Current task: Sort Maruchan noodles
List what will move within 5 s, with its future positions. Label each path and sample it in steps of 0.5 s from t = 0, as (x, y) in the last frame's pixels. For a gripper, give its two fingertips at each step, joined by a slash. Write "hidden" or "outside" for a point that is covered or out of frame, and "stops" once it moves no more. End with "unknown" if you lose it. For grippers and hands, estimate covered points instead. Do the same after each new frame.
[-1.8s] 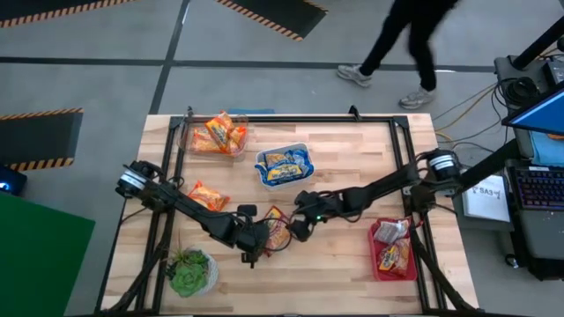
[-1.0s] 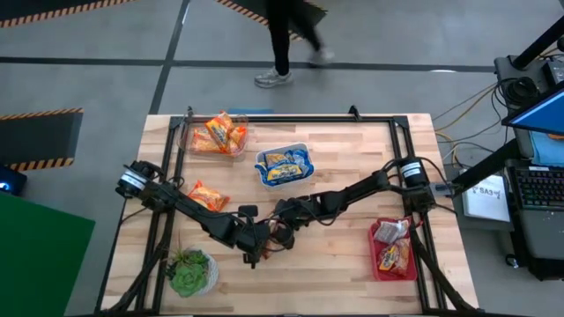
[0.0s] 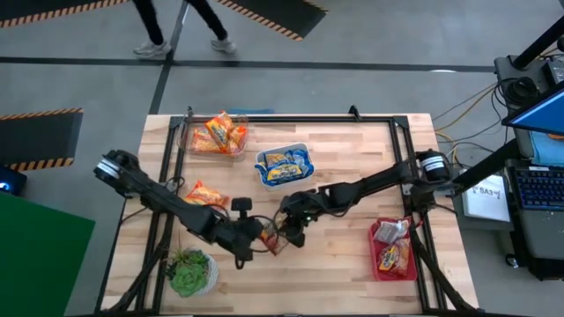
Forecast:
red noodle packet: (276, 234) (312, 251) (353, 259) (391, 253) (397, 255) (393, 255) (391, 255) stops
robot's left gripper: (263, 227)/(263, 227) (271, 217)/(271, 217) (273, 214)/(273, 214) (274, 214)/(274, 214) (274, 214)/(274, 214) (274, 214)/(274, 214) (274, 214)/(274, 214) (274, 214)/(274, 214) (274, 214)/(274, 214) (274, 214)/(274, 214) (257, 208)/(257, 208)
robot's right gripper: (279, 229)/(280, 227) (307, 239)/(307, 236) (357, 261)/(357, 258) (405, 252)/(404, 249) (398, 251)/(399, 248) (391, 245)/(392, 243) (387, 247)/(389, 242) (389, 258)/(392, 251) (381, 261)/(382, 260) (382, 262)/(385, 256) (351, 216)/(352, 208)

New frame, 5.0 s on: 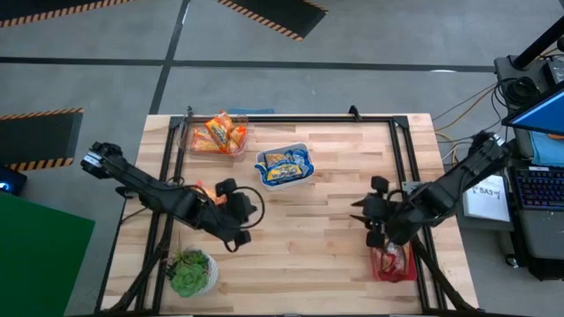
orange noodle packet: (206, 201) (206, 201) (206, 201) (206, 201) (205, 201) (205, 200) (208, 164) (205, 138) stops
robot's left gripper: (257, 208)/(257, 208) (213, 197)/(213, 197) (214, 201)/(215, 202) (210, 201)/(219, 210) (210, 202)/(217, 210) (215, 202)/(216, 202) (214, 169)/(214, 169) (195, 130)/(195, 130) (187, 113)/(187, 113) (200, 124)/(203, 125) (198, 108)/(205, 112)
robot's right gripper: (351, 216)/(352, 208) (340, 219)/(340, 214) (349, 217)/(348, 213) stops

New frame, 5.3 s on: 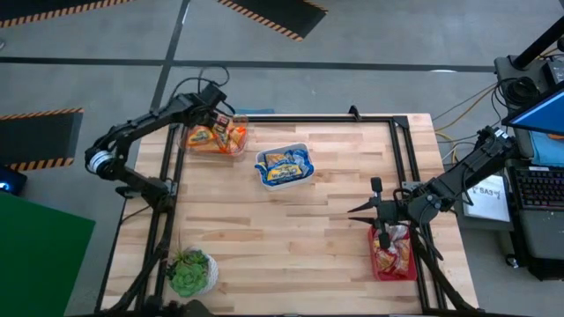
robot's left gripper: (202, 115)/(207, 117) (211, 131)/(214, 132) (222, 126)/(224, 128) (242, 184)/(243, 187) (226, 174)/(226, 177) stops
robot's right gripper: (349, 217)/(348, 213) (349, 217)/(348, 213) (348, 218)/(347, 214) (341, 208)/(341, 204) (352, 193)/(352, 189) (363, 186)/(363, 182) (358, 177)/(359, 174) stops

